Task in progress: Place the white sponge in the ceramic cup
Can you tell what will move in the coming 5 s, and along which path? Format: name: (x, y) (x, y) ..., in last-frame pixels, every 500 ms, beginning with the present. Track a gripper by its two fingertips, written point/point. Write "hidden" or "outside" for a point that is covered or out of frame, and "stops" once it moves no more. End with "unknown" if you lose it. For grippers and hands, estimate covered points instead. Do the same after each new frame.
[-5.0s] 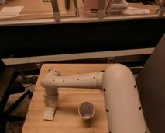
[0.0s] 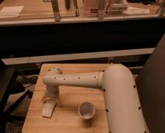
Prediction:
robot's right gripper: (60, 104)/(43, 100) (60, 104)/(43, 100) (59, 104)/(43, 100) (57, 103)/(45, 100) (54, 102)/(48, 101) (55, 101)/(50, 99) (57, 99)/(49, 97) (60, 100)/(46, 96) (61, 101)/(45, 95) (59, 101)/(47, 96) (60, 101)/(46, 95)

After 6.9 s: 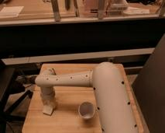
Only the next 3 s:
white sponge: (49, 107) (49, 105) (50, 102) (53, 97) (56, 97) (60, 97) (63, 97)
robot's right gripper: (51, 105)/(48, 105) (50, 105)/(48, 104) (52, 100)/(50, 100) (55, 97)/(54, 96) (59, 96)/(58, 95) (61, 95)/(60, 95) (67, 96)/(65, 95)

